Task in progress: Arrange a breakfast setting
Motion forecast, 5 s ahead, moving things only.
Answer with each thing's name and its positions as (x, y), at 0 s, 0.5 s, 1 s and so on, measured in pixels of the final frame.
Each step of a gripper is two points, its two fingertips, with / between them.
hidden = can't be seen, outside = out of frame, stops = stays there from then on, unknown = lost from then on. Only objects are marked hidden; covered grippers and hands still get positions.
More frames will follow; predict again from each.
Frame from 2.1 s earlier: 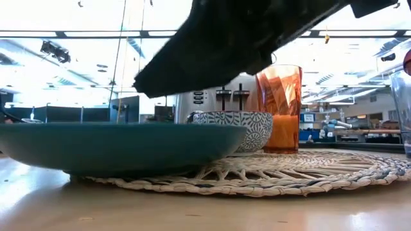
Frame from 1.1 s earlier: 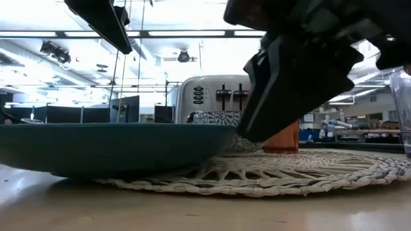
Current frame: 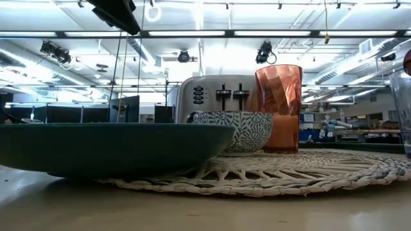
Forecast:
red and yellow apple: hidden hidden hidden hidden hidden hidden hidden (286, 9) (201, 46) (176, 107) (174, 125)
robot's left gripper: (137, 34)/(131, 25) (139, 32)/(133, 23) (139, 33)/(133, 24) (139, 33)/(133, 24) (139, 33)/(133, 24) (139, 33)/(133, 24) (133, 14)/(126, 3) (107, 17)/(98, 8) (97, 30)/(89, 24) (95, 31)/(87, 26) (93, 30)/(84, 24)
robot's right gripper: outside outside outside outside outside outside outside outside (188, 19)/(189, 19) (168, 88)/(169, 89) (164, 106)/(167, 106)

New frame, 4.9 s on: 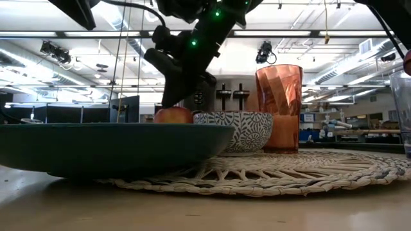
iridescent metal spoon: (409, 80) (409, 80) (409, 80) (409, 80) (409, 80) (409, 80) (409, 80) (408, 83) (406, 90) (401, 94) (399, 96)
robot's left gripper: (94, 30)/(85, 25) (93, 30)/(84, 24) (95, 27)/(87, 21) (108, 15)/(102, 6) (115, 9)/outside (115, 9)/outside (119, 10)/(114, 2) stops
robot's right gripper: (164, 106)/(166, 106) (161, 94)/(168, 95) (194, 16)/(200, 22) outside outside/(368, 6) outside outside outside (400, 61)/(400, 62) (399, 74)/(399, 74) (388, 66)/(391, 66)

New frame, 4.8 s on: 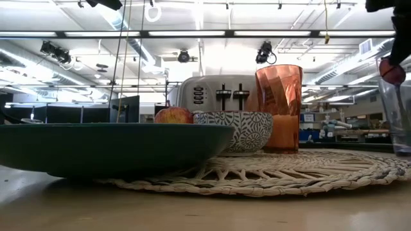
iridescent metal spoon: (399, 96) (399, 96) (398, 97) (398, 97) (398, 97) (398, 97) (398, 97) (397, 97) (396, 98) (396, 99) (385, 74)
robot's right gripper: (392, 67)/(392, 67) (381, 55)/(383, 57) (345, 3)/(347, 10) (336, 9)/(337, 15) (352, 47)/(355, 49) (373, 71)/(376, 70) (378, 69)/(381, 69) (383, 74)/(385, 73) (386, 76)/(388, 76) (390, 83)/(391, 83) (375, 63)/(375, 63)

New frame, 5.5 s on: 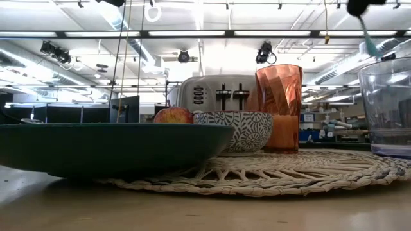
iridescent metal spoon: (363, 24) hidden (340, 3) (356, 31) (378, 105) (371, 105) (364, 106) (351, 116) (337, 130) (336, 140) (336, 149)
clear plastic cup: (390, 108) (390, 108) (390, 108) (390, 108) (396, 109) (397, 109) (398, 109) stops
robot's left gripper: (123, 6)/outside outside outside outside stops
robot's right gripper: (358, 15)/(358, 15) outside outside (348, 44)/(347, 45) (354, 91)/(354, 92) (367, 98)/(367, 99) (341, 83)/(341, 83) (328, 97)/(329, 98) (326, 112)/(326, 113) (328, 132)/(328, 132) (325, 134)/(326, 139)

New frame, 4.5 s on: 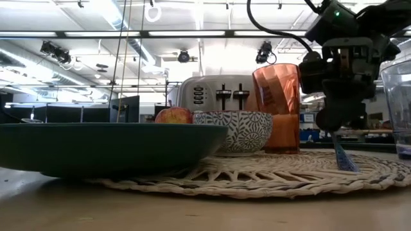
dark teal plate: (105, 150) (105, 150) (105, 150) (105, 150) (105, 150) (105, 150) (105, 150) (105, 150) (106, 150) (114, 150) (115, 150)
iridescent metal spoon: (336, 140) (336, 149) (336, 157) (336, 157) (336, 157) (336, 157) (336, 157) (336, 157) (336, 158) (345, 157) (343, 157)
round woven placemat: (250, 174) (250, 174) (250, 174) (250, 174) (250, 174) (250, 174) (250, 174) (250, 174) (252, 174) (260, 175) (261, 176)
robot's left gripper: outside outside outside outside outside outside (122, 0)/outside (122, 0)/outside (122, 0)/outside outside outside
robot's right gripper: (328, 132)/(328, 132) (325, 134)/(326, 139) (313, 104)/(314, 110) (315, 54)/(315, 63) (336, 12)/(335, 28) (324, 18)/(330, 36) (316, 133)/(332, 134) (323, 147)/(338, 148) (324, 161)/(337, 161) (328, 156)/(331, 156) (323, 156)/(329, 156)

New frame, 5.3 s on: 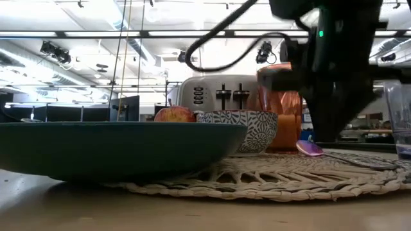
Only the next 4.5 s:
green and yellow cereal box: hidden hidden hidden hidden hidden hidden hidden hidden (42, 41) (49, 27)
robot's right gripper: (322, 143)/(332, 142) (275, 37)/(283, 38) (246, 11)/(250, 9) (227, 33)/(229, 28) (234, 64)/(235, 58) (240, 42)/(241, 36) (241, 31)/(242, 27) (226, 55)/(224, 53) (170, 21)/(170, 22) (145, 5)/(153, 32)

